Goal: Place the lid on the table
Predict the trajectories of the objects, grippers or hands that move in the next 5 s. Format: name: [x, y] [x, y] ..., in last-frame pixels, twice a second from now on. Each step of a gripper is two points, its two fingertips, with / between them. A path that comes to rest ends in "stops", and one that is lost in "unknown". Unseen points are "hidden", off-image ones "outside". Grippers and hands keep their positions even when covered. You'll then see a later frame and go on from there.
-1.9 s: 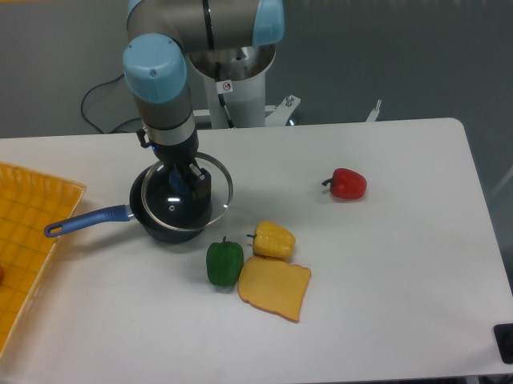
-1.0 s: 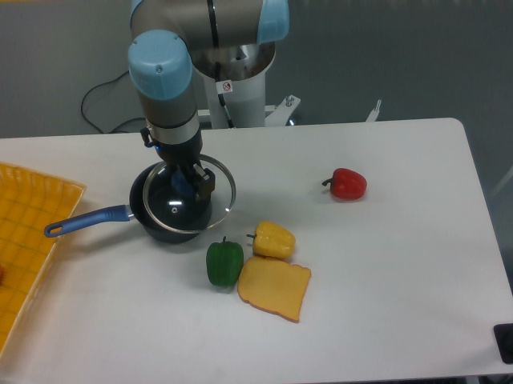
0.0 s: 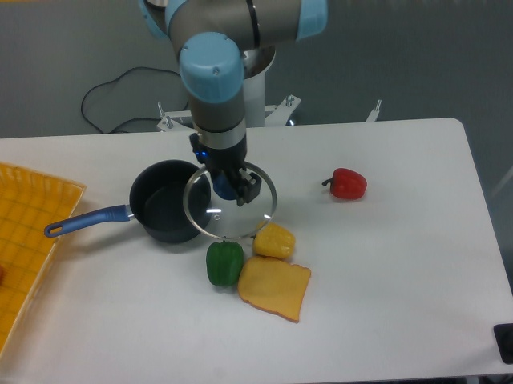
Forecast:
glass lid with blue knob: [230, 199] [256, 209] [291, 212] [314, 213] [328, 221] [334, 234] [338, 244] [339, 246] stops
gripper: [242, 197]/[228, 184] [265, 205]/[249, 192] [304, 208]/[287, 196] [331, 206]/[313, 196] [344, 216]/[325, 206] [349, 231]/[331, 221] [353, 241]/[335, 231] [355, 241]/[337, 231] stops

